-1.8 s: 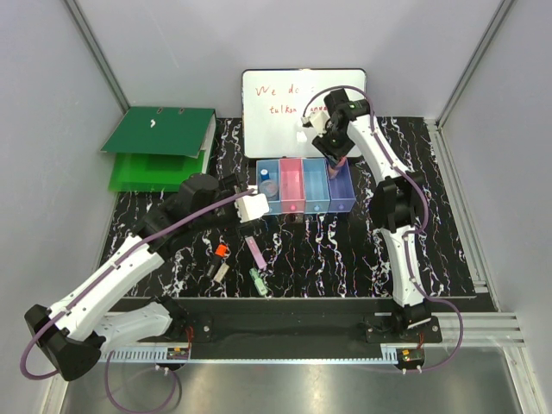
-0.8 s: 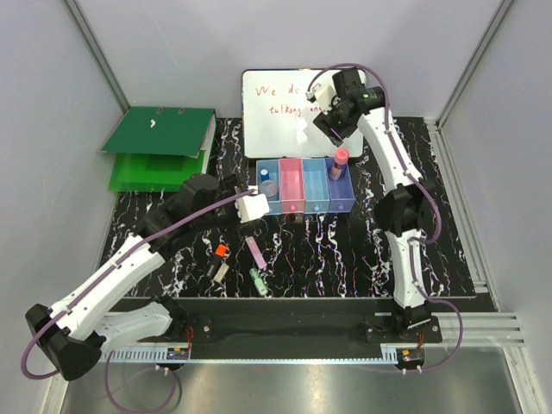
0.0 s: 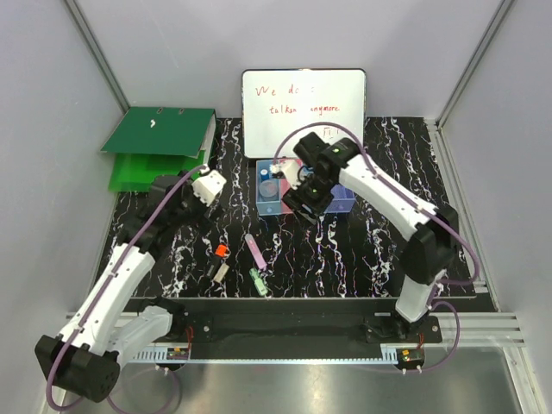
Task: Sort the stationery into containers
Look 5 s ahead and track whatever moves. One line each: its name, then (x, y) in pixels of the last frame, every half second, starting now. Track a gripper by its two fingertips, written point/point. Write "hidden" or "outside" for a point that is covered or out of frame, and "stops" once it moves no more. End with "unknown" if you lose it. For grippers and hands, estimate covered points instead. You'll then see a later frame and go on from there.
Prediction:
black highlighter with orange cap: (216, 260) (216, 260) (216, 260) (216, 260) (212, 257) (210, 254) (226, 217) (262, 182) (287, 175) (291, 175) (290, 178)
robot's left gripper: (191, 193)/(215, 215) (201, 215)/(220, 239) (199, 238)/(219, 257) (204, 244)/(223, 261) (211, 248)/(222, 257) (213, 250)/(218, 254) (224, 205)/(230, 210) (263, 173)/(268, 176) (289, 167)/(295, 170) (293, 164)/(299, 166) (290, 170)/(295, 172)
robot's right gripper: (304, 229)/(313, 216) (297, 215)/(309, 201) (311, 187)/(326, 174) (315, 171)/(331, 158) (314, 163)/(330, 149) (314, 161)/(330, 148) (329, 163)/(348, 149) (362, 163)/(385, 153) stops

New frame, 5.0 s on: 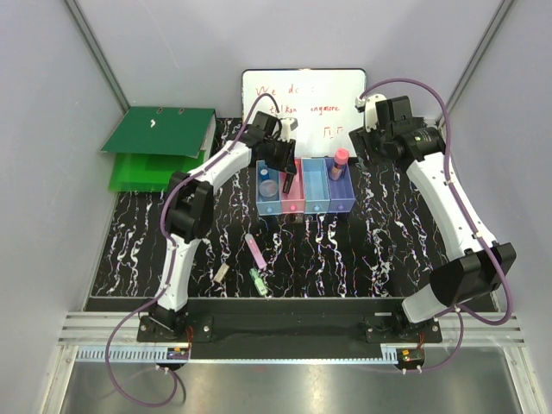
black highlighter with orange cap: (290, 179) (296, 183) stops
pink highlighter: (255, 251) (255, 251) (255, 251) (255, 251) (255, 251) hidden hidden hidden (293, 182) (303, 173) (316, 160)
robot's left gripper: (289, 170)/(295, 172) (285, 169)/(298, 173) (278, 159)/(293, 169) (250, 197)/(249, 223) (254, 222)/(238, 242) (259, 232)/(240, 247) (255, 245)/(250, 248) (260, 239)/(257, 242) (282, 200)/(283, 205) (299, 172)/(302, 176) (312, 173)/(314, 177)
robot's right gripper: (364, 161)/(387, 152) (364, 161)/(387, 152) (361, 162)/(384, 152) (355, 162)/(376, 151) (358, 163)/(379, 150) (359, 162)/(381, 150) (359, 163)/(381, 151) (360, 166)/(383, 154) (351, 168)/(372, 157) (338, 174)/(356, 163) (321, 161)/(336, 150)

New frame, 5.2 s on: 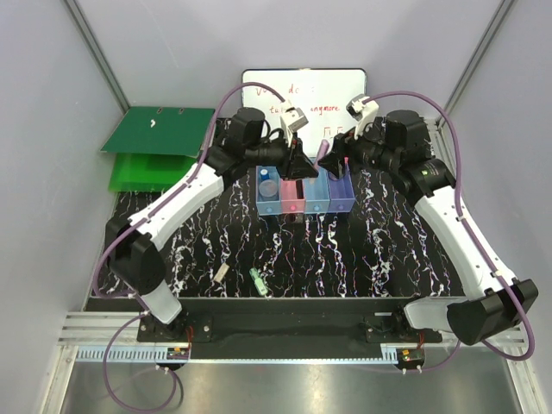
pink highlighter: (320, 156) (326, 162) (329, 151) (330, 151) (328, 157) (302, 170) (289, 178) (287, 182) stops
robot's left gripper: (316, 170)/(318, 173) (322, 174)/(324, 177) (325, 164)/(327, 168) (322, 160)/(330, 176) (276, 175)/(291, 196) (225, 161)/(248, 188) (219, 171)/(240, 199) (219, 172)/(240, 200) (220, 172)/(241, 201) (227, 195)/(240, 225) (219, 229)/(234, 251)
robot's right gripper: (319, 162)/(334, 151) (320, 155)/(327, 150) (319, 154)/(325, 150) (320, 153)/(325, 150) (321, 152)/(326, 149) (294, 166)/(298, 163) (284, 177)/(288, 175) (286, 181)/(290, 179) (284, 185)/(294, 179) (288, 173)/(299, 165) (315, 130)/(331, 120)

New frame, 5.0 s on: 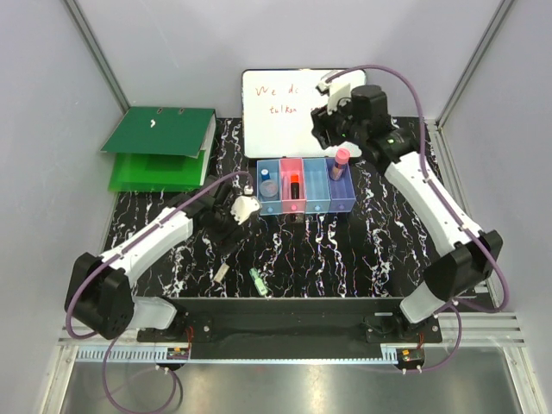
robot's left gripper: (220, 227)/(234, 250) (210, 240)/(225, 260) (209, 264)/(219, 285) (216, 269)/(225, 288) (217, 269)/(221, 278) (218, 271)/(219, 273) (235, 237)/(237, 240) (255, 200)/(256, 202) (273, 171)/(275, 174) (293, 173)/(295, 176) (303, 177)/(304, 180)
robot's right gripper: (313, 132)/(328, 122) (326, 129)/(342, 119) (328, 134)/(344, 123) (329, 133)/(346, 122) (329, 124)/(346, 113) (330, 130)/(346, 119) (334, 144)/(350, 134) (326, 166)/(343, 157) (312, 176)/(326, 169) (306, 169)/(318, 163) (306, 167)/(318, 162)

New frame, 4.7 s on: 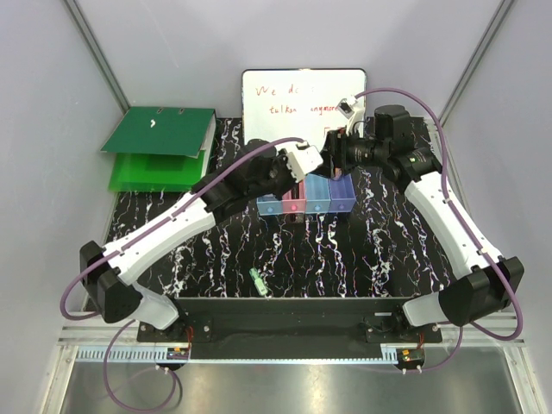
robot's left gripper: (299, 174)/(300, 177) (304, 172)/(306, 175) (296, 157)/(312, 188) (262, 205)/(268, 239) (271, 248)/(252, 272) (280, 254)/(257, 271) (279, 259)/(261, 271) (276, 264)/(254, 276) (270, 268)/(247, 280) (275, 261)/(256, 277) (257, 274)/(248, 293)
robot's right gripper: (306, 169)/(318, 163) (308, 167)/(317, 163) (314, 163)/(314, 163) (321, 158)/(321, 158) (315, 161)/(315, 161) (321, 165)/(322, 165) (316, 164)/(325, 161) (309, 158)/(320, 153) (302, 149)/(313, 143) (305, 146)/(316, 139) (307, 145)/(319, 137)

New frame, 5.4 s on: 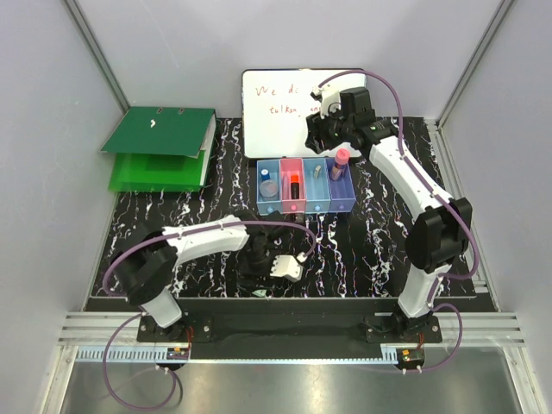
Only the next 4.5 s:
light green highlighter: (252, 288) hidden hidden (259, 278) hidden hidden (283, 182) (296, 168) (303, 167) (309, 165)
robot's left gripper: (258, 271)/(251, 292) (257, 269)/(251, 289) (252, 270)/(249, 278) (251, 272)/(249, 276) (252, 267)/(251, 272) (259, 227)/(259, 232) (274, 178)/(274, 183) (289, 164)/(290, 169) (301, 156)/(301, 162) (306, 159)/(307, 165)
robot's right gripper: (307, 144)/(319, 137) (310, 138)/(323, 130) (311, 136)/(324, 128) (313, 138)/(327, 130) (318, 139)/(332, 131) (332, 137)/(348, 131) (318, 159)/(332, 153) (311, 171)/(323, 163) (305, 176)/(317, 167) (311, 171)/(314, 169)

